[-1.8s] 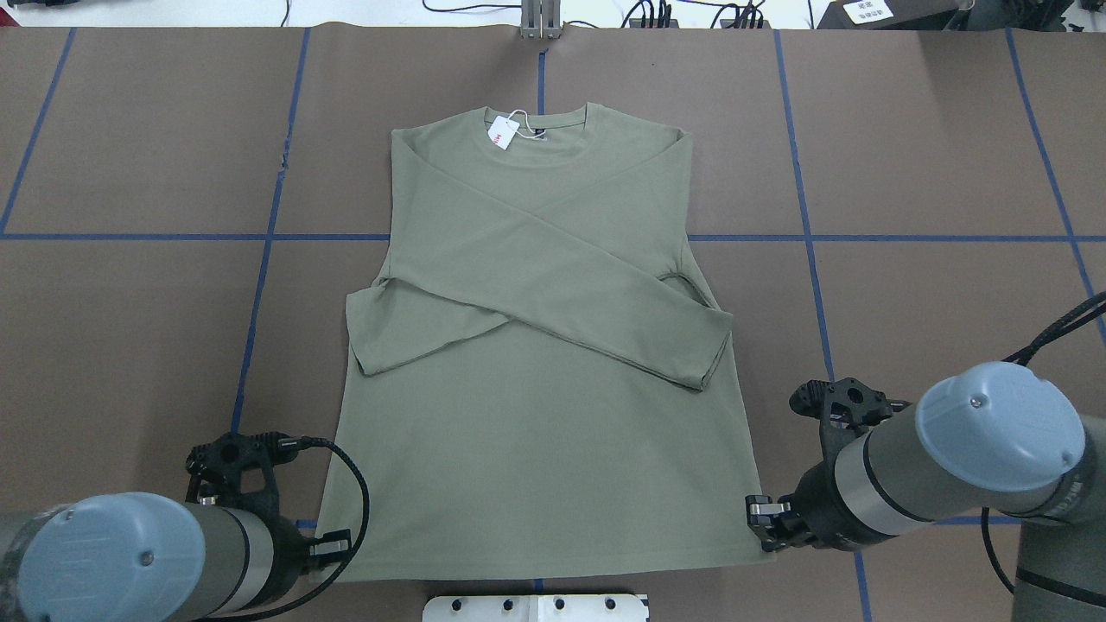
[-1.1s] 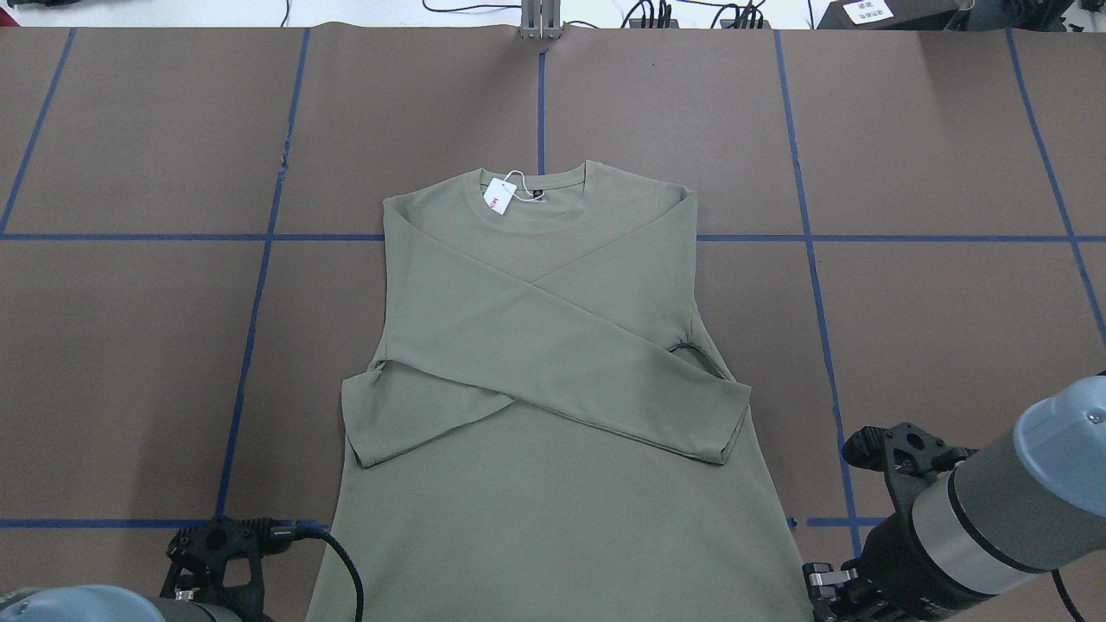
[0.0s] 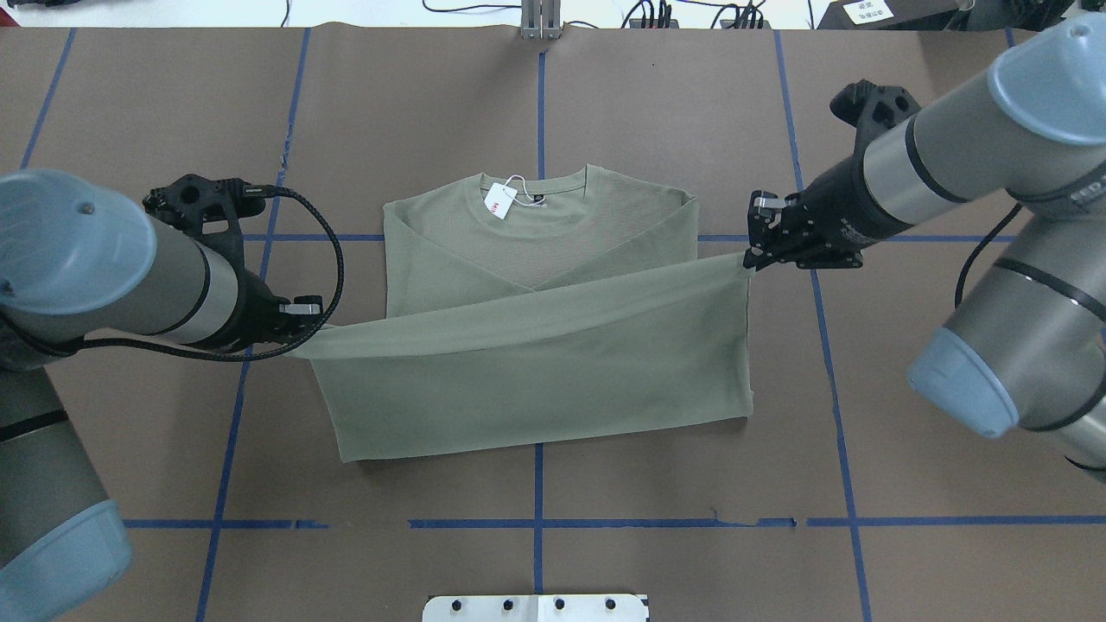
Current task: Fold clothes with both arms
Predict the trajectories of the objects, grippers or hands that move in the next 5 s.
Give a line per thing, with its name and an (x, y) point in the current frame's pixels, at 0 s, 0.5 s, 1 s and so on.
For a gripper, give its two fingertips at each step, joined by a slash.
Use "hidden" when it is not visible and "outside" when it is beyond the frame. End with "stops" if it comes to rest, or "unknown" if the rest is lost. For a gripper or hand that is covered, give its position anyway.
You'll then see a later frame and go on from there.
olive green long-sleeve shirt: (539, 318) (541, 309) (543, 301) (541, 296) stops
robot's left gripper: (291, 337)/(293, 336) (310, 259)/(312, 259) (341, 226)/(343, 226) (351, 213)/(353, 213) (348, 205)/(349, 205) (347, 207)/(348, 206) (349, 207)/(351, 207) (352, 206)/(353, 205) (346, 203)/(375, 198) (329, 199)/(391, 189) (328, 201)/(390, 192)
robot's right gripper: (748, 270)/(750, 271) (736, 191)/(738, 192) (727, 186)/(728, 187) (727, 198)/(728, 199) (720, 191)/(722, 191) (726, 182)/(728, 183) (729, 180)/(730, 181) (718, 186)/(720, 186) (691, 185)/(730, 202) (692, 227)/(749, 250) (704, 334)/(764, 351)

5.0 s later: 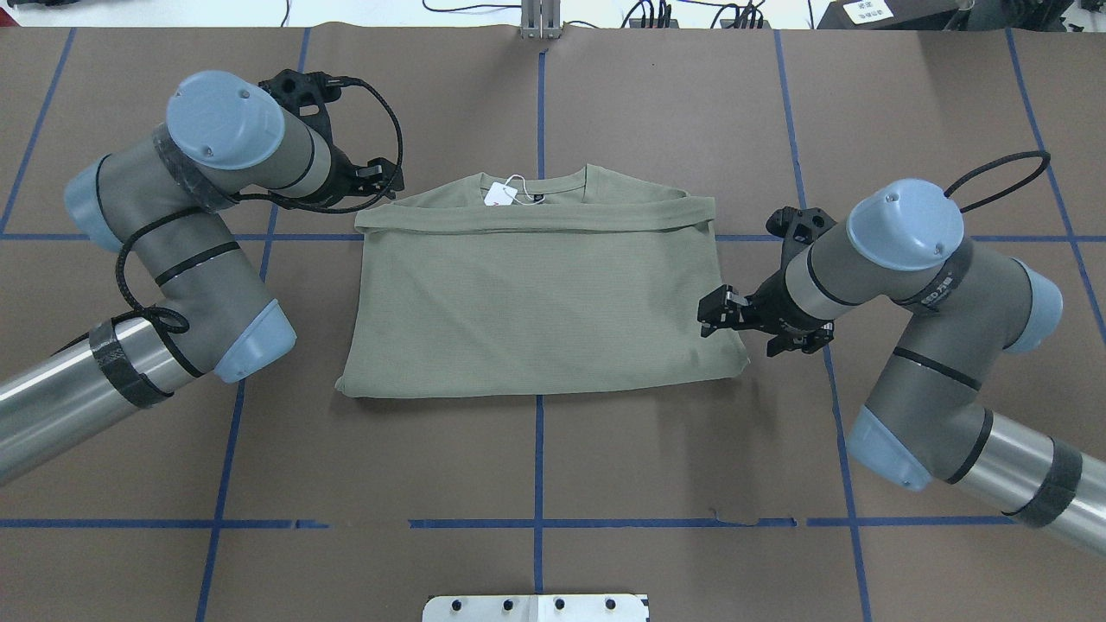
olive green long-sleeve shirt: (541, 290) (541, 290) (541, 290) (550, 295) (625, 361) (680, 414) (700, 442) stops
robot's left gripper: (328, 201)/(390, 191) (330, 203)/(392, 193) (330, 203)/(392, 194) (330, 202)/(393, 193) (335, 198)/(397, 188) (344, 207)/(406, 196) (364, 231)/(427, 221) (404, 339)/(467, 329) (446, 438)/(510, 428) (448, 452)/(512, 441) (460, 449)/(511, 441)
robot's right gripper: (704, 328)/(764, 346) (704, 361)/(761, 376) (719, 370)/(740, 375) (737, 377)/(741, 378) (806, 464)/(810, 465) outside outside (776, 428)/(845, 457) (781, 336)/(845, 372) (779, 325)/(843, 361) (781, 324)/(845, 360)

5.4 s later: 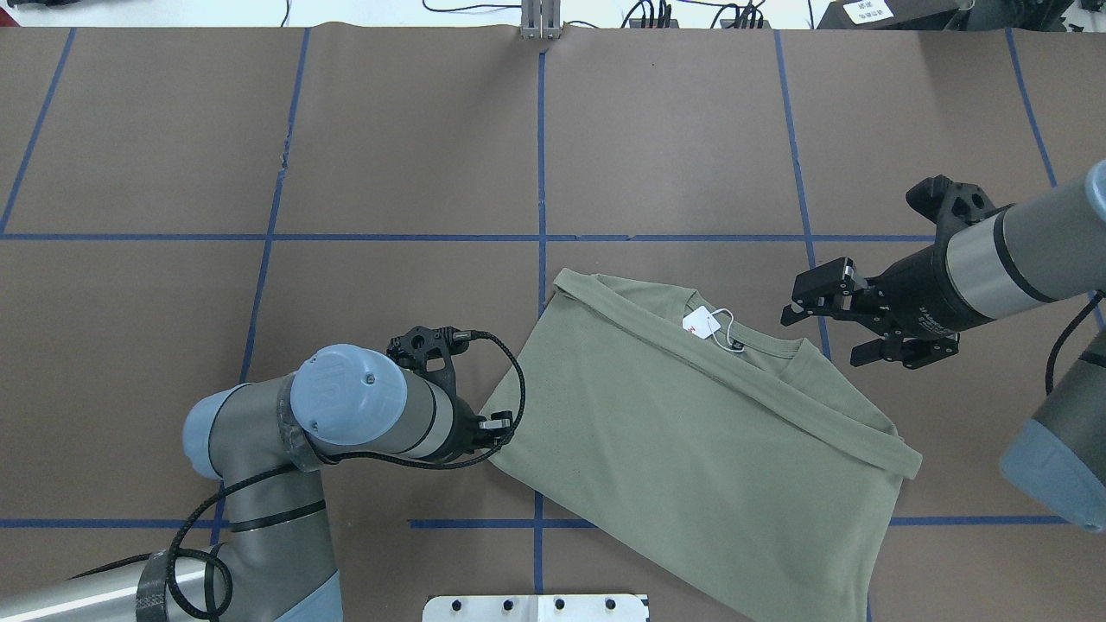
olive green long-sleeve shirt: (700, 442) (694, 437) (669, 416) (614, 368) (586, 319) (567, 288) stops
robot's left gripper: (474, 444)/(499, 439) (479, 421)/(484, 420) (460, 346)/(464, 345) (433, 237)/(438, 235) (441, 158)/(446, 157) (475, 111)/(481, 110) (444, 94)/(491, 86) (390, 107)/(445, 100) (339, 150)/(396, 144) (304, 178)/(364, 173) (301, 189)/(362, 185)
robot's right gripper: (784, 320)/(847, 357) (785, 319)/(849, 356) (788, 318)/(851, 355) (788, 312)/(851, 350) (785, 310)/(848, 347) (784, 309)/(847, 346) (792, 299)/(854, 337) (782, 282)/(844, 315) (747, 271)/(812, 291) (668, 337)/(738, 339) (626, 398)/(694, 392)

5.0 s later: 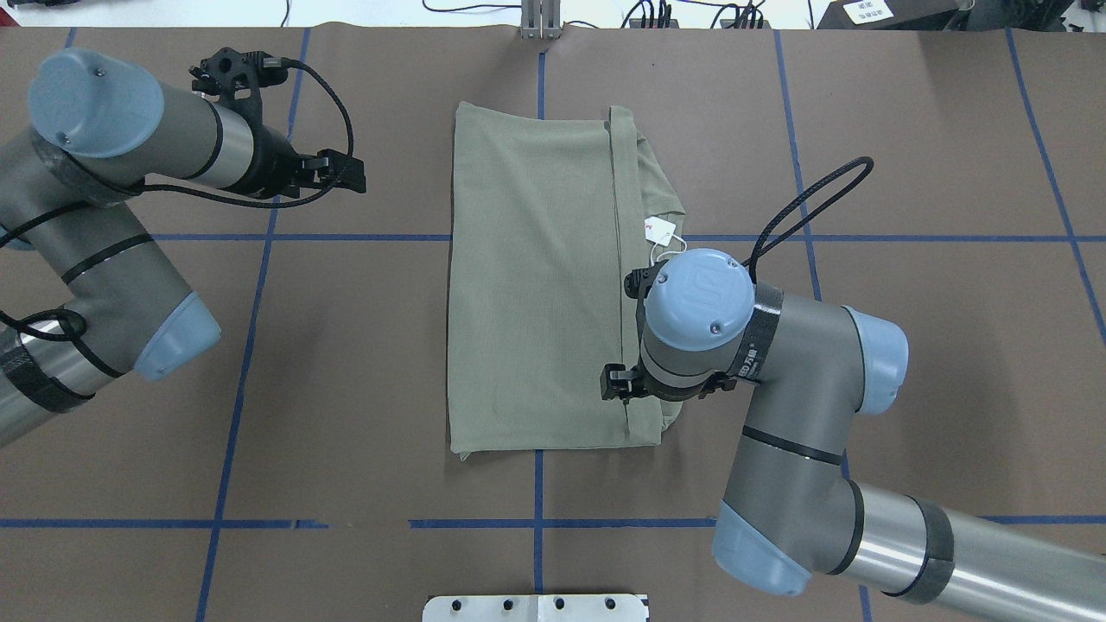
robot's left gripper: (301, 189)/(362, 184) (302, 195)/(363, 191) (304, 200)/(365, 196) (307, 202)/(367, 198) (318, 210)/(378, 206) (320, 213)/(380, 209) (318, 215)/(378, 213) stops
robot's right gripper: (627, 395)/(695, 390) (609, 407)/(675, 400) (623, 416)/(689, 408) (636, 418)/(701, 409) (685, 418)/(751, 408) (714, 409)/(782, 396) (669, 363)/(735, 346) (648, 354)/(711, 338) (646, 366)/(708, 350) (653, 374)/(715, 358) (682, 364)/(744, 350)

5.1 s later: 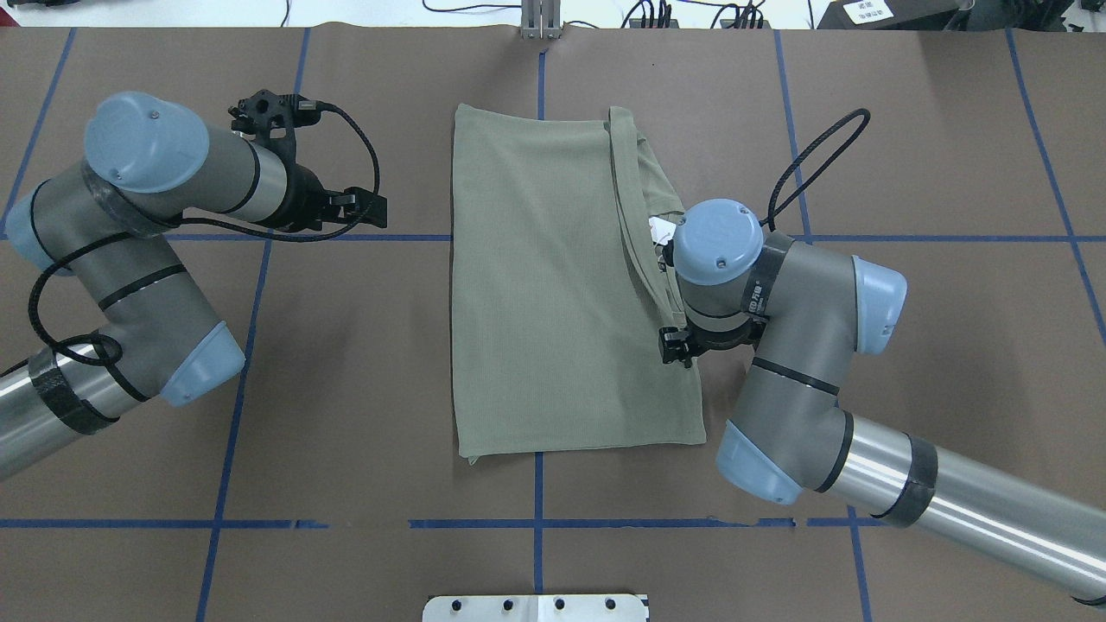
robot's left gripper: (324, 222)/(384, 219) (329, 219)/(388, 216) (326, 209)/(386, 207) (326, 195)/(387, 193) (325, 193)/(386, 192) (326, 192)/(388, 191) (328, 189)/(390, 188) (326, 187)/(388, 186) (320, 183)/(382, 183) stops
robot's right gripper: (693, 361)/(755, 347) (716, 339)/(781, 324) (658, 287)/(720, 272) (625, 264)/(683, 249) (624, 258)/(681, 242) (643, 253)/(700, 240) (686, 246)/(744, 233) (691, 217)/(749, 203) (640, 182)/(698, 167) (626, 188)/(681, 171) (619, 186)/(674, 168)

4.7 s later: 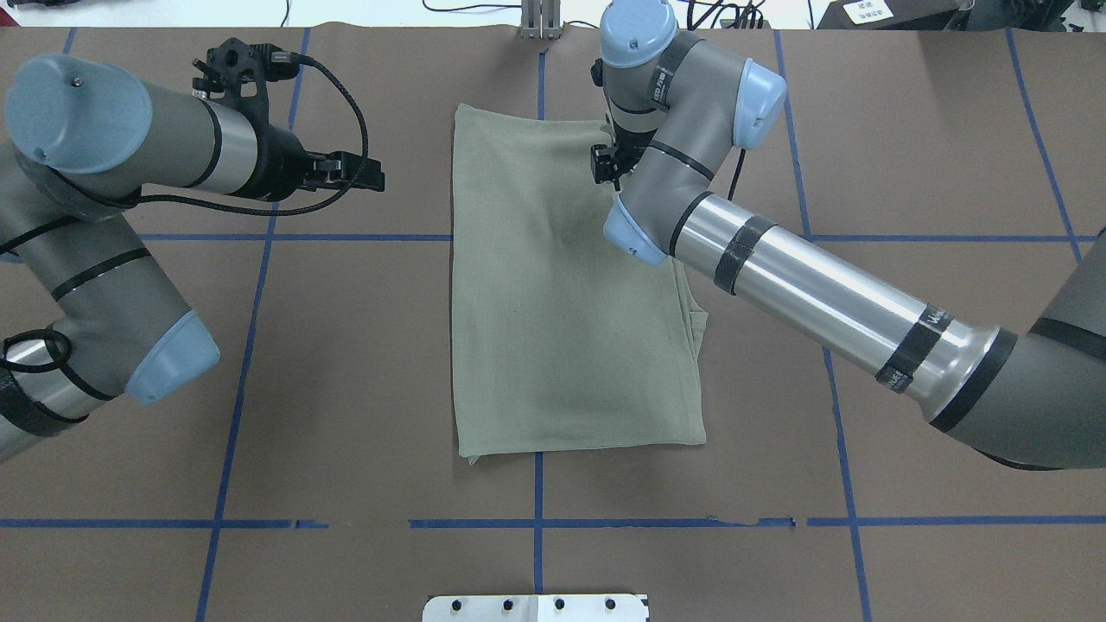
robot's left gripper: (318, 181)/(380, 181) (318, 181)/(380, 182) (317, 178)/(380, 179) (317, 179)/(380, 179) (327, 192)/(388, 189) (365, 267)/(425, 248) (425, 374)/(484, 342) (458, 447)/(516, 412) (454, 453)/(507, 421) (457, 443)/(502, 416) (474, 434)/(489, 424)
robot's right gripper: (620, 187)/(675, 170) (622, 185)/(676, 168) (645, 169)/(699, 151) (666, 148)/(720, 129) (650, 135)/(706, 118) (650, 174)/(710, 160) (668, 257)/(733, 251) (700, 296)/(767, 291) (701, 303)/(768, 299) stops

